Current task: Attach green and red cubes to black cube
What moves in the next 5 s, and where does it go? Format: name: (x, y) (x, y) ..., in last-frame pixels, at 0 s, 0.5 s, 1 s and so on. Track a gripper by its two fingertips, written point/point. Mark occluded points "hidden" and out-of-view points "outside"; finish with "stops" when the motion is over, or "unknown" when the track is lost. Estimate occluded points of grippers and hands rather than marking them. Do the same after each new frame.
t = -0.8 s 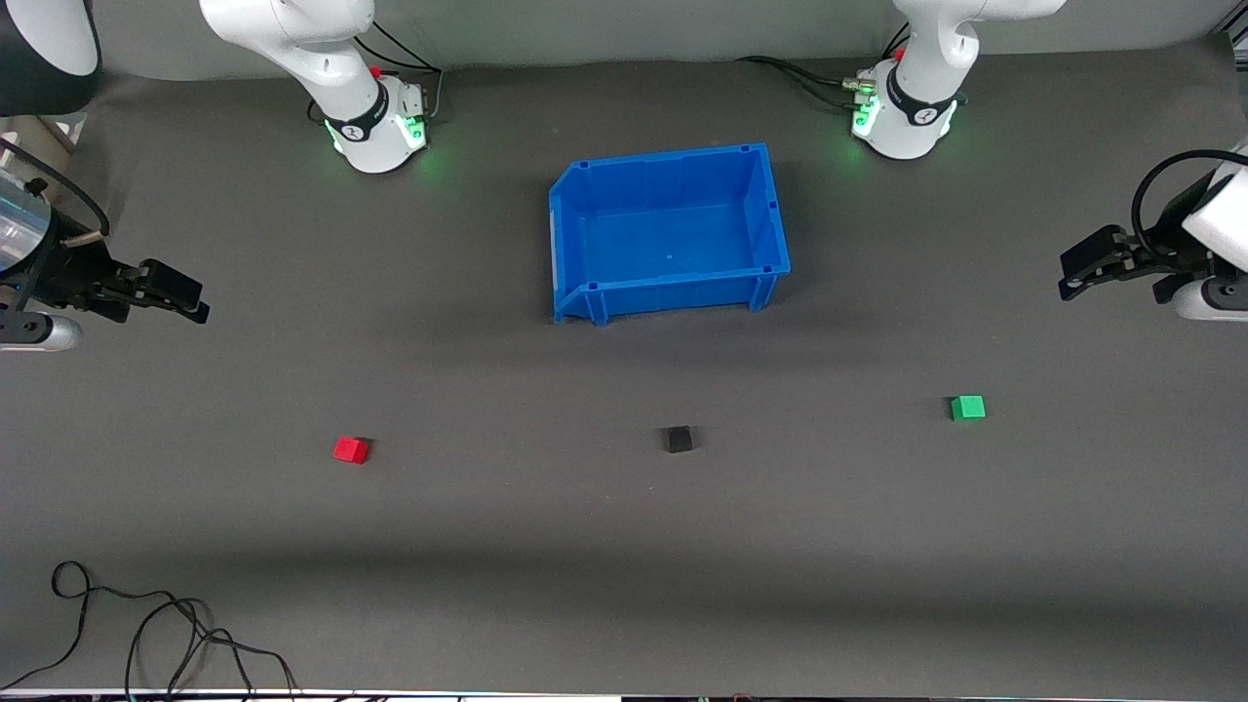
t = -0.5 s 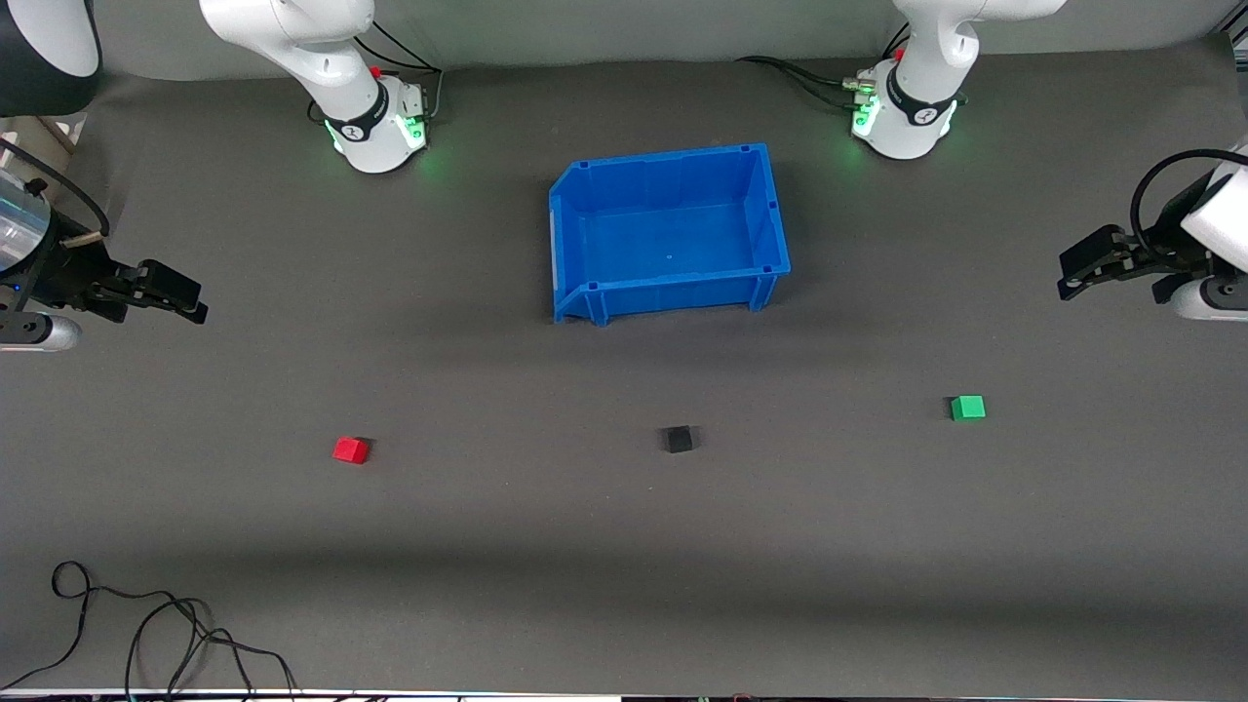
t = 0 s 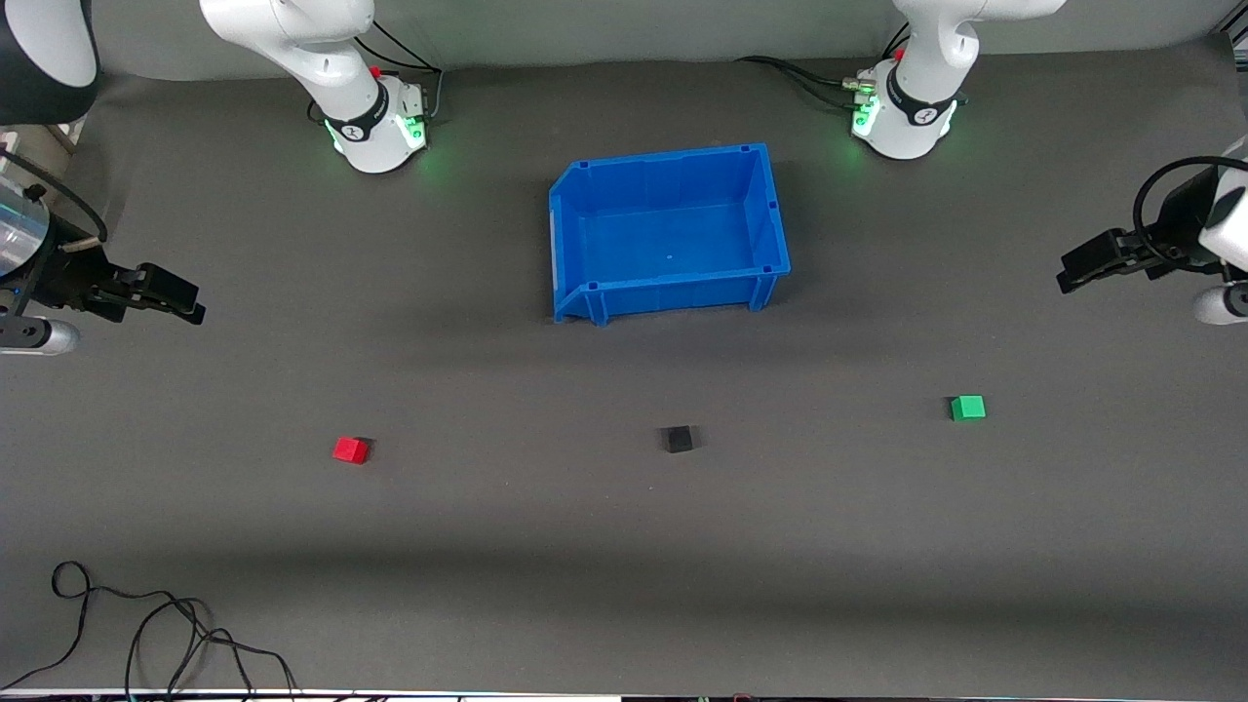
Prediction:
red cube: (351, 450) (351, 450) (351, 450) (351, 450) (351, 450) (351, 450) (351, 450) (351, 451) (375, 459) (399, 468) (516, 459)
green cube: (967, 408) (967, 408) (967, 408) (967, 408) (967, 408) (967, 408) (968, 412) (968, 419) (876, 432) (784, 444) (727, 438)
robot's left gripper: (1063, 286)/(1142, 273) (1149, 307)/(1186, 252) (1134, 316)/(1139, 249) (1065, 357)/(1056, 297) (1026, 394)/(1010, 341) (992, 416)/(977, 368) (977, 430)/(962, 384) (976, 433)/(969, 412) (923, 464)/(917, 443) (783, 459)/(781, 438) (724, 453)/(723, 433)
robot's right gripper: (126, 315)/(199, 318) (135, 330)/(202, 338) (210, 333)/(244, 377) (262, 364)/(268, 417) (300, 390)/(300, 441) (319, 411)/(310, 461) (344, 421)/(334, 469) (350, 433)/(343, 465) (350, 449)/(345, 470) (397, 461)/(395, 483) (509, 452)/(510, 475)

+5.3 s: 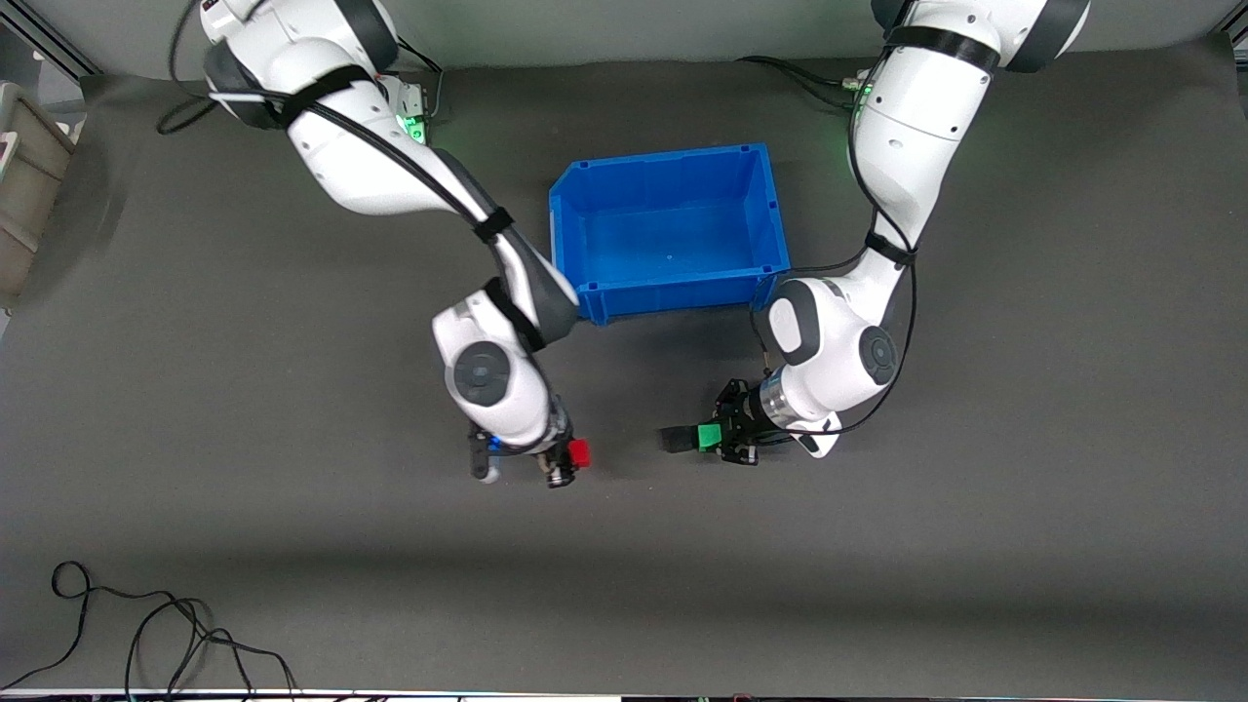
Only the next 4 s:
red cube: (577, 454) (618, 450) (626, 450) (633, 450) stops
green cube: (710, 435) (688, 435) stops
robot's left gripper: (710, 449)/(708, 429) (688, 447)/(685, 428) (678, 450)/(674, 427) (696, 471)/(689, 421) (775, 485)/(773, 431) (880, 465)/(898, 412) (1015, 392)/(1064, 357) (1083, 338)/(1158, 330) (1109, 304)/(1194, 301)
robot's right gripper: (568, 445)/(570, 468) (612, 442)/(613, 463) (630, 441)/(630, 462) (630, 433)/(630, 468) (598, 442)/(603, 495) (414, 429)/(428, 483) (283, 360)/(322, 405) (160, 320)/(226, 339) (123, 271)/(200, 272)

